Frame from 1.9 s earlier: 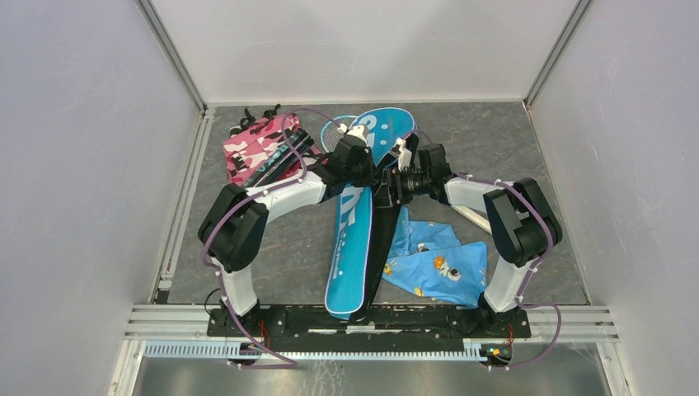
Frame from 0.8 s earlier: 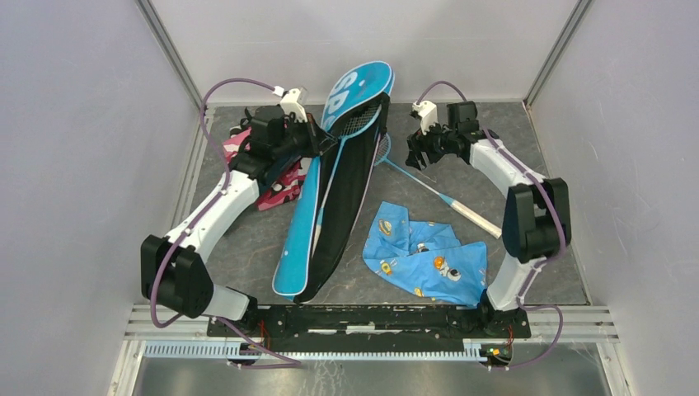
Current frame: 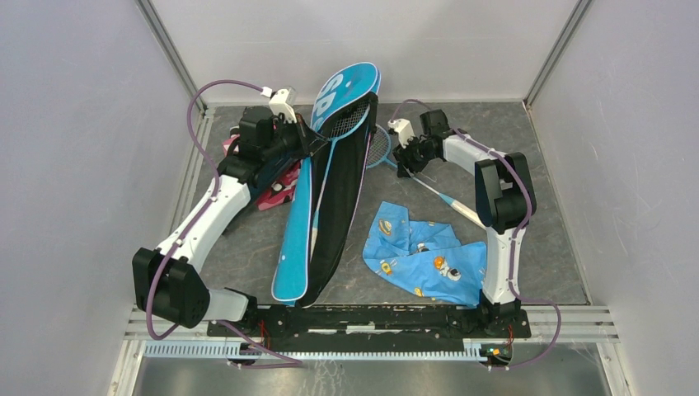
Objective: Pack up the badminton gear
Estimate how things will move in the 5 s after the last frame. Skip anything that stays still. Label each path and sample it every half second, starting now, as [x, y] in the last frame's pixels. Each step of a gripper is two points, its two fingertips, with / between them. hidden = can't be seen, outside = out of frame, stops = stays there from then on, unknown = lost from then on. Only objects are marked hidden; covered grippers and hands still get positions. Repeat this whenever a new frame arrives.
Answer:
blue and black racket bag: [329, 177] [329, 174] [331, 166] [334, 160] [367, 174] [379, 188] [372, 197] stops
blue badminton racket with white grip: [410, 176] [418, 171] [440, 158] [456, 149] [452, 176] [443, 193] [413, 197] [394, 199] [381, 200] stops
second blue badminton racket: [332, 165] [332, 163] [331, 156] [331, 151] hidden hidden hidden hidden hidden hidden hidden
robot's left gripper: [325, 139]/[325, 139] [324, 139]/[324, 139] [317, 130]/[317, 130] [328, 120]/[328, 120] [362, 129]/[362, 129] [383, 143]/[383, 143] [386, 163]/[386, 163] [386, 167]/[386, 167] stops
robot's right gripper: [399, 175]/[406, 167] [407, 173]/[407, 172] [440, 150]/[440, 150] [466, 157]/[466, 157] [465, 183]/[465, 183] [445, 195]/[445, 195] [409, 191]/[409, 191] [384, 186]/[385, 186] [376, 185]/[384, 183] [382, 208]/[392, 205] [379, 209]/[387, 206]

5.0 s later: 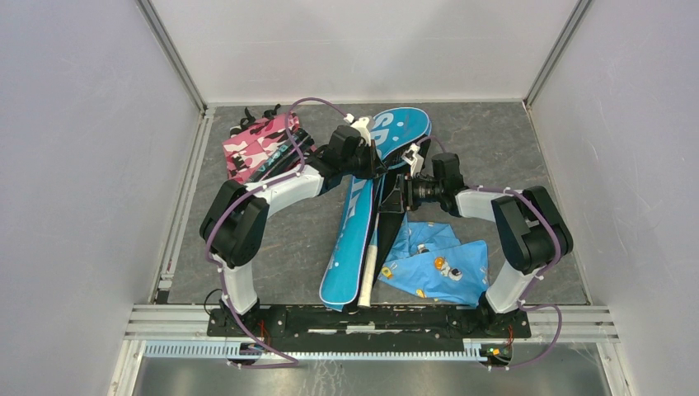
robot's left gripper: [387, 170]/[387, 170] [387, 170]/[387, 170] [385, 173]/[385, 173] [388, 173]/[388, 173] [389, 172]/[389, 172] [389, 170]/[389, 170] [385, 169]/[385, 169] [385, 168]/[385, 168] [386, 166]/[386, 166] [381, 164]/[381, 164] [375, 161]/[380, 164]
robot's right gripper: [378, 209]/[385, 206] [374, 212]/[377, 212] [374, 211]/[374, 211] [371, 205]/[371, 205] [368, 204]/[368, 204] [366, 197]/[370, 198] [382, 193]/[394, 184] [408, 197]/[425, 185] [402, 203]/[415, 199] [400, 193]/[400, 193] [400, 177]/[400, 177]

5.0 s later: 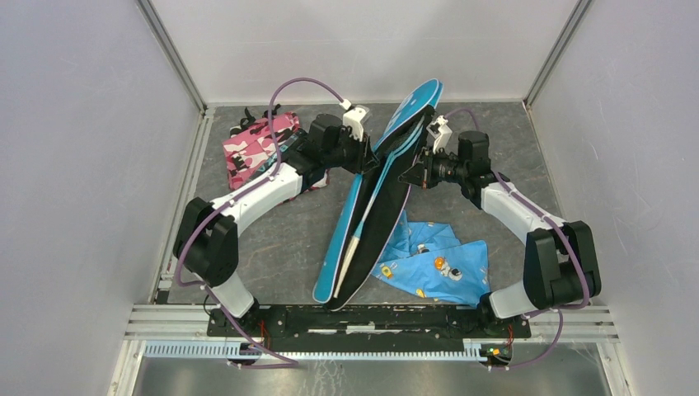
robot's left gripper: [375, 160]/[379, 163] [380, 171]/[393, 181] [383, 185]/[392, 195] [384, 198]/[400, 215] [383, 198]/[400, 216] [384, 200]/[391, 208] [382, 198]/[382, 198] [370, 191]/[370, 191] [367, 195]/[367, 195] stops
robot's right gripper: [400, 177]/[400, 177] [400, 178]/[400, 178] [400, 175]/[400, 175] [400, 172]/[400, 172] [399, 170]/[399, 170] [398, 166]/[399, 166] [401, 166]/[412, 164] [421, 162]/[437, 150] [435, 158]/[456, 136] [434, 162]/[457, 138] [440, 159]/[463, 135]

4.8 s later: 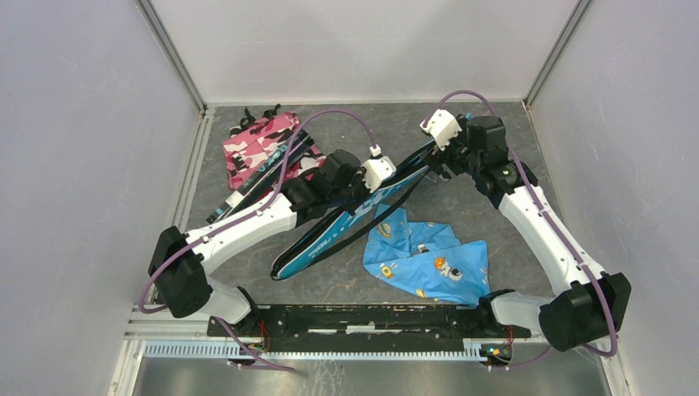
robot's right gripper: [436, 162]/[458, 138] [443, 157]/[466, 135] [451, 153]/[476, 134] [453, 156]/[479, 138] [436, 160]/[461, 142] [437, 163]/[461, 145] [447, 155]/[473, 139] [451, 138]/[477, 121] [439, 144]/[463, 126] [438, 152]/[463, 135] [439, 157]/[464, 141]

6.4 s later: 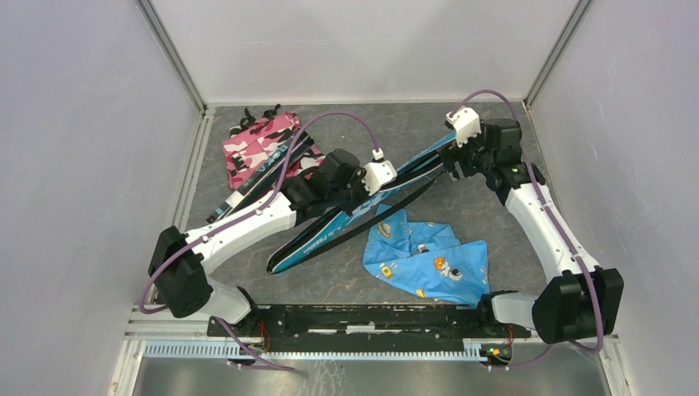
robot's left gripper: [366, 198]/[366, 198] [366, 197]/[366, 197] [366, 197]/[366, 197] [366, 197]/[366, 197] [366, 197]/[366, 197] [366, 197]/[366, 197] [365, 198]/[365, 198] [363, 202]/[363, 202] [361, 205]/[361, 205] [349, 199]/[349, 199] [343, 199]/[344, 203]
robot's right gripper: [446, 164]/[470, 148] [452, 159]/[477, 143] [445, 153]/[469, 138] [445, 147]/[470, 134] [450, 136]/[477, 126] [453, 134]/[478, 121] [452, 130]/[474, 110] [447, 133]/[462, 107] [448, 136]/[453, 119] [453, 145]/[454, 137] [454, 164]/[454, 157]

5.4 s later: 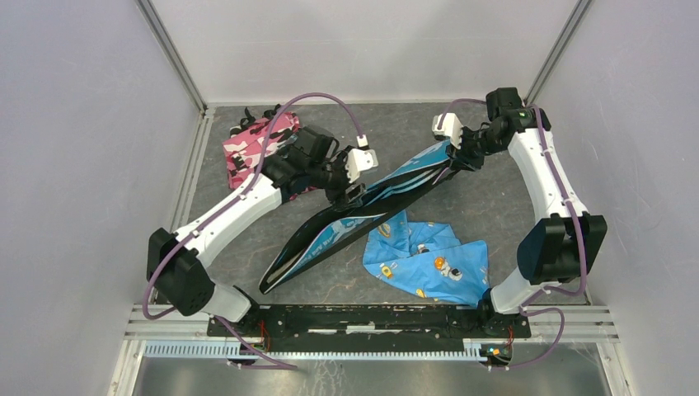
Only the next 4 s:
blue and black racket bag: [365, 211] [363, 213] [362, 214] [360, 215] [359, 217] [357, 218] [355, 220] stops
robot's left gripper: [356, 181]/[362, 204] [392, 167]/[407, 194] [403, 151]/[424, 174] [413, 160]/[433, 180] [408, 166]/[427, 183] [408, 181]/[414, 190] [403, 189]/[408, 199] [404, 193]/[409, 203] [405, 194]/[409, 204]
robot's right gripper: [450, 167]/[450, 160] [443, 163]/[445, 157] [441, 168]/[442, 163] [442, 167]/[444, 162] [440, 167]/[442, 162] [438, 173]/[439, 169] [440, 181]/[441, 173] [442, 185]/[444, 173] [442, 187]/[445, 172]

